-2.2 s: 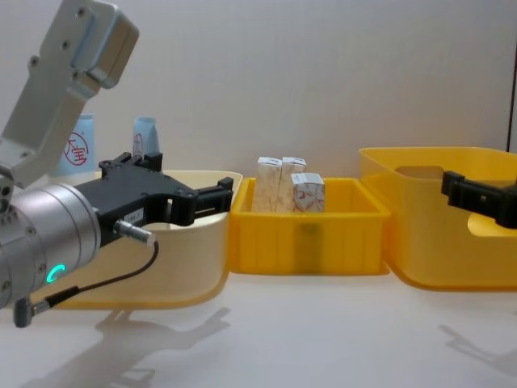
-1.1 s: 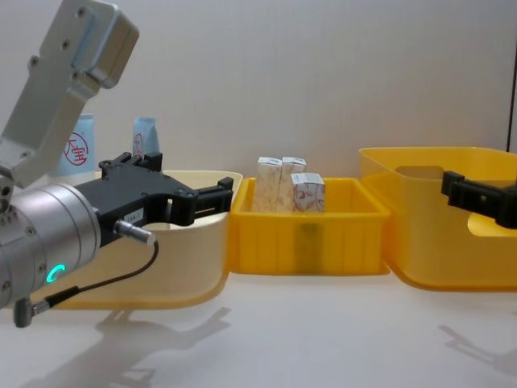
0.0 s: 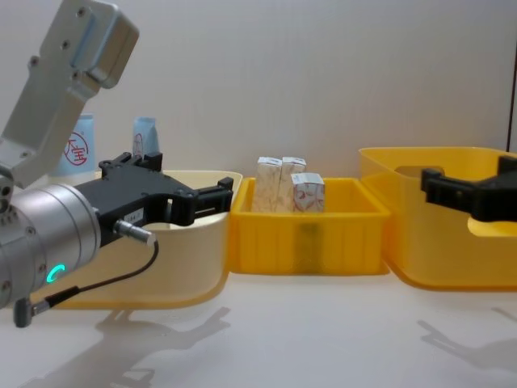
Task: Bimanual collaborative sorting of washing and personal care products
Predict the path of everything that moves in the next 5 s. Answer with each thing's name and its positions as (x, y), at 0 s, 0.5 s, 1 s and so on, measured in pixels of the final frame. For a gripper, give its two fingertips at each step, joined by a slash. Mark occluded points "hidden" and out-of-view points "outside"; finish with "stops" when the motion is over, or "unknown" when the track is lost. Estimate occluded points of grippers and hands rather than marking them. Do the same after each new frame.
tissue pack with red pattern and blue logo: (309, 219) (309, 219) (309, 219) (309, 219) (309, 219) (309, 219) (307, 219) (301, 218) (303, 218) (302, 218) (305, 192)
right gripper: (425, 181)/(503, 167) (368, 159)/(445, 140) (336, 160)/(410, 143) (309, 164)/(380, 153) (282, 164)/(351, 155) (271, 171)/(337, 163) (263, 181)/(327, 173) (267, 185)/(320, 178) (273, 184)/(310, 179) (272, 184)/(309, 179) (276, 158)/(312, 154)

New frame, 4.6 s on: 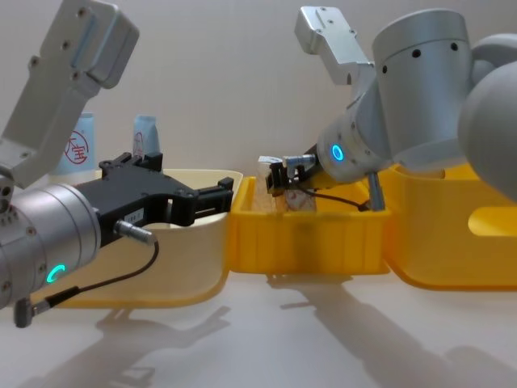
tissue pack with red pattern and blue logo: (302, 218) (305, 185) (328, 152) (381, 118) (436, 102) (487, 179) (501, 224) stops
left gripper: (155, 164)/(227, 193) (155, 164)/(227, 193) (155, 164)/(227, 193) (155, 164)/(227, 193) (155, 164)/(227, 193) (155, 164)/(227, 193) (155, 164)/(227, 193) (151, 161)/(223, 190) (140, 155)/(212, 183) (130, 148)/(202, 175) (122, 142)/(190, 165)
right gripper: (272, 184)/(309, 179) (277, 152)/(313, 147) (302, 118)/(338, 113) (355, 80)/(392, 76) (410, 63)/(448, 59) (463, 100)/(502, 95) (481, 99)/(515, 93) (485, 98)/(515, 92) (486, 97)/(515, 92) stops

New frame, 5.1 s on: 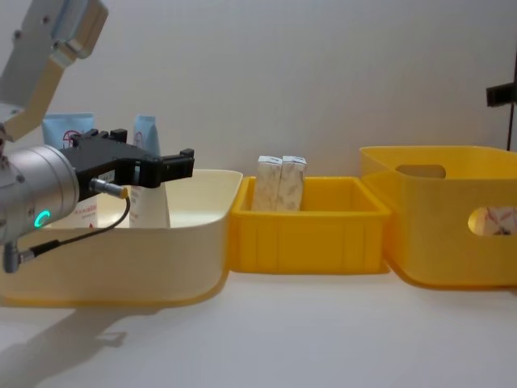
blue and white facial cleanser tube: (149, 194) (149, 194) (149, 194) (151, 193) (154, 192) (153, 192) (153, 184) (153, 164) (153, 144) (155, 104) (166, 54)
left gripper: (120, 141)/(188, 162) (122, 145)/(185, 166) (125, 148)/(186, 167) (136, 150)/(176, 164) (152, 157)/(166, 160) (153, 157)/(165, 159) (153, 149)/(165, 151) (153, 129)/(165, 131) (153, 108)/(165, 111) (153, 69)/(165, 71) (163, 24)/(175, 24)
right gripper: (489, 97)/(515, 91) (489, 97)/(515, 91) (489, 97)/(515, 91) (489, 97)/(515, 91) (489, 97)/(515, 91) (489, 97)/(515, 91) (489, 97)/(515, 91) (489, 97)/(515, 91) (489, 97)/(515, 91) (489, 97)/(515, 91) (467, 90)/(512, 82)

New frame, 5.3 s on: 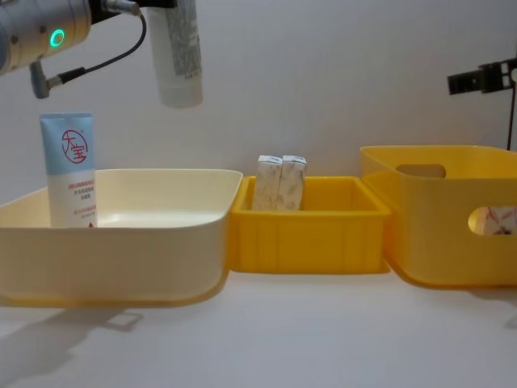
blue and white facial cleanser tube: (174, 26) (184, 21) (197, 20) (219, 22) (234, 24) (242, 26) (249, 28) (251, 26) (254, 23) stops
left gripper: (170, 0)/(183, 0) (179, 0)/(192, 0) (192, 0)/(205, 0) (214, 0)/(227, 0) (229, 0)/(242, 0) (236, 0)/(249, 0) (242, 0)/(255, 0) stops
right gripper: (451, 85)/(509, 74) (402, 77)/(463, 63) (358, 77)/(419, 60) (300, 83)/(358, 63) (261, 80)/(319, 59) (243, 70)/(302, 48) (228, 62)/(288, 38) (224, 59)/(283, 37) (223, 57)/(277, 38) (228, 55)/(267, 41) (229, 54)/(265, 42)

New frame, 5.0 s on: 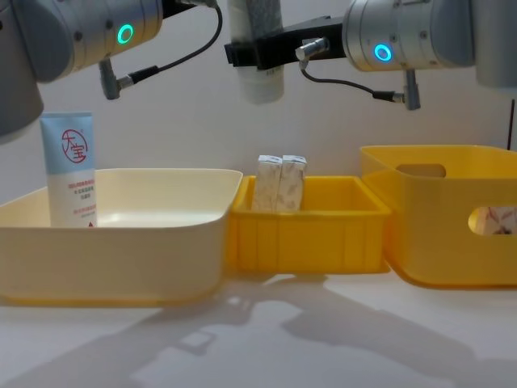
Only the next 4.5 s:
blue and white facial cleanser tube: (254, 22) (254, 22) (255, 22) (285, 14) (339, 1) (423, 0) (487, 0) (498, 33) (498, 74) (480, 202)
left gripper: (245, 0)/(258, 0) (241, 0)/(262, 0) (227, 0)/(274, 0) (219, 0)/(282, 0) stops
right gripper: (229, 54)/(265, 42) (229, 54)/(265, 42) (230, 55)/(266, 43) (258, 46)/(295, 35) (312, 30)/(350, 21) (396, 17)/(434, 9) (463, 28)/(501, 21) (472, 50)/(515, 43) (468, 74)/(515, 68) (464, 78)/(515, 70)

